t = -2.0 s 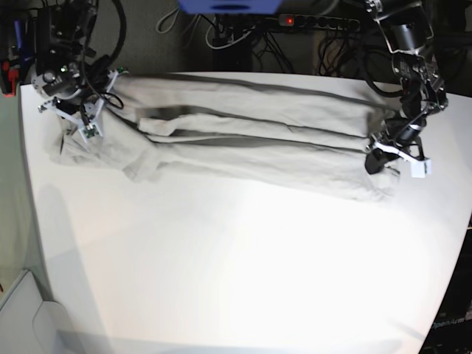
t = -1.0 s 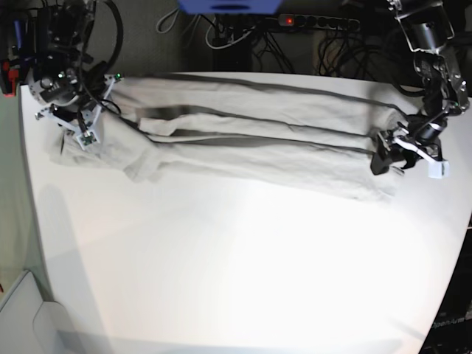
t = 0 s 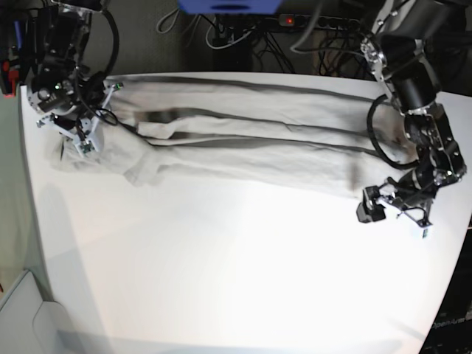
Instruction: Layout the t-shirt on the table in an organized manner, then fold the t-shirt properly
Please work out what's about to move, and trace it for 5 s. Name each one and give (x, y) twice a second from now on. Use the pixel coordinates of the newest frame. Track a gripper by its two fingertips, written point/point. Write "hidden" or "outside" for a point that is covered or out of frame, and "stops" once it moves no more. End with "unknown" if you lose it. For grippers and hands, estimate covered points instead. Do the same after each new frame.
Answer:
light grey t-shirt: (233, 134) (232, 133) (231, 133) (230, 131) (230, 128) (230, 126) (231, 124) (231, 123) (232, 123) (231, 123) (231, 128)
robot's left gripper: (391, 211)/(360, 218) (381, 207)/(352, 216) (365, 205)/(364, 205) (373, 187)/(372, 188) (398, 179)/(396, 179) (391, 142)/(389, 142) (403, 129)/(377, 132) (413, 123)/(388, 129) (404, 124)/(379, 131) (384, 128)/(382, 129) (392, 160)/(389, 160)
robot's right gripper: (105, 113)/(88, 120) (105, 115)/(88, 122) (104, 115)/(87, 122) (103, 117)/(86, 124) (112, 121)/(95, 128) stops

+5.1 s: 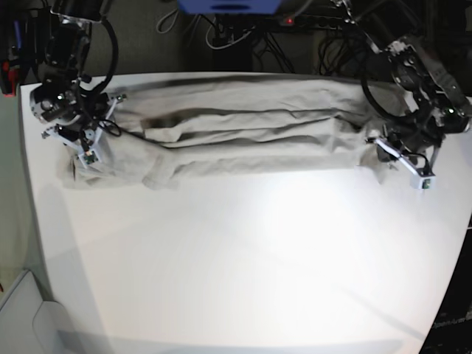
light grey t-shirt: (231, 129) (218, 131) (198, 131) (192, 131) (187, 131) stops
robot's left gripper: (383, 156)/(380, 156) (358, 160)/(355, 159) (265, 171)/(262, 171) (233, 170)/(229, 171) (212, 163)/(208, 164) (198, 163)/(172, 169) (236, 166)/(230, 167) (228, 132)/(228, 132) (168, 122)/(167, 122) (265, 146)/(265, 146) (315, 136)/(281, 143)

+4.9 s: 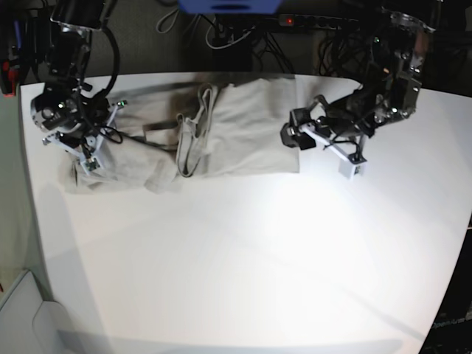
light grey t-shirt: (185, 131) (186, 133) (190, 150) (196, 156) (198, 159) (198, 159) (199, 159) (202, 161) (204, 164) (228, 164) (252, 164)
robot's left gripper: (313, 136)/(285, 142) (295, 136)/(278, 142) (297, 169)/(295, 170) (304, 180)/(302, 182) (312, 178)/(293, 189) (321, 179)/(293, 193) (321, 179)/(293, 194) (314, 179)/(305, 184) (311, 179)/(308, 181) stops
robot's right gripper: (112, 130)/(95, 137) (112, 132)/(95, 139) (110, 144)/(93, 151) (97, 139)/(80, 146) (105, 156)/(75, 165) (107, 154)/(79, 159) (115, 159)/(105, 161) (111, 156)/(109, 157) (108, 179)/(106, 179) (185, 188)/(182, 189) (249, 188)/(247, 190)

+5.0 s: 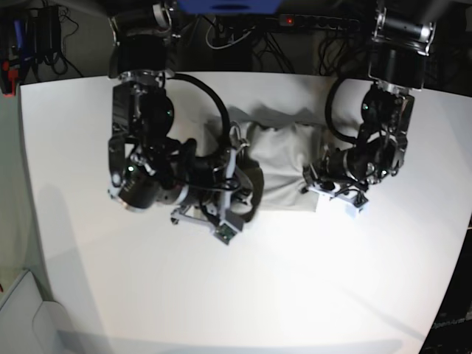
light grey t-shirt: (252, 164) (261, 164) (263, 163) (267, 162) (282, 160) stops
robot's left gripper: (311, 179)/(308, 180) (323, 179)/(305, 187) (354, 185)/(329, 204) (385, 159)/(375, 173) (382, 158)/(374, 169) (381, 154)/(373, 166) (387, 155)/(379, 167) (411, 149)/(405, 161) (390, 137)/(382, 149) (390, 136)/(382, 147) (348, 193)/(335, 196)
robot's right gripper: (249, 188)/(247, 190) (280, 171)/(278, 174) (279, 174)/(278, 176) (285, 186)/(284, 188) (314, 178)/(312, 181) (319, 174)/(310, 191) (284, 196)/(277, 206) (284, 167)/(279, 174) (331, 193)/(326, 200) (337, 164)/(334, 173) (223, 174)/(218, 182)

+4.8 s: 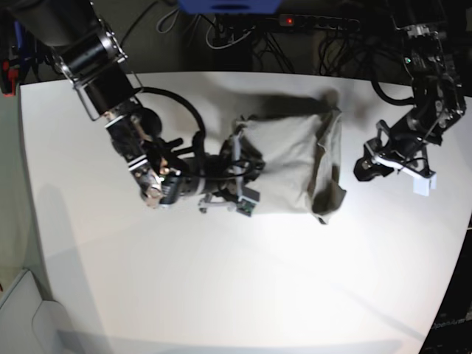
light grey t-shirt: (284, 160) (284, 160) (284, 160) (284, 160) (287, 160) (289, 159) (289, 159) (289, 159) (290, 159) (269, 173) (239, 185)
robot's left gripper: (370, 172)/(359, 178) (305, 189)/(292, 191) (384, 184)/(374, 190) (297, 209)/(288, 212) (321, 177)/(321, 178) (406, 179)/(406, 179) (373, 166)/(359, 189) (351, 166)/(319, 183) (340, 161)/(309, 174) (300, 185)/(296, 185) (259, 205)/(257, 200)
robot's right gripper: (264, 164)/(260, 172) (219, 162)/(214, 169) (219, 161)/(214, 168) (225, 161)/(221, 167) (225, 161)/(220, 168) (227, 163)/(222, 169) (230, 162)/(225, 169) (214, 170)/(208, 176) (156, 202)/(150, 207) (77, 203)/(70, 204) (70, 181)/(63, 183)

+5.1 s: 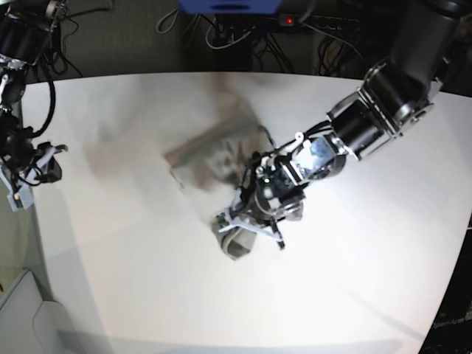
light grey t-shirt: (232, 187) (226, 187) (223, 187) (219, 186) stops
robot's left gripper: (254, 205)/(252, 201) (232, 212)/(232, 207) (229, 213)/(228, 209) (217, 240)/(220, 208) (266, 308)/(242, 277) (412, 217)/(405, 215) (427, 168)/(426, 168) (429, 156)/(429, 156) (387, 81)/(387, 81) (326, 19)/(326, 19) (330, 15)/(330, 14)
robot's right gripper: (63, 179)/(56, 181) (58, 174)/(51, 175) (59, 173)/(52, 175) (66, 172)/(59, 174) (76, 175)/(69, 176) (155, 194)/(148, 197) (198, 142)/(192, 145) (184, 144)/(177, 149) (169, 83)/(163, 86) (158, 31)/(154, 32) (187, 19)/(184, 19)

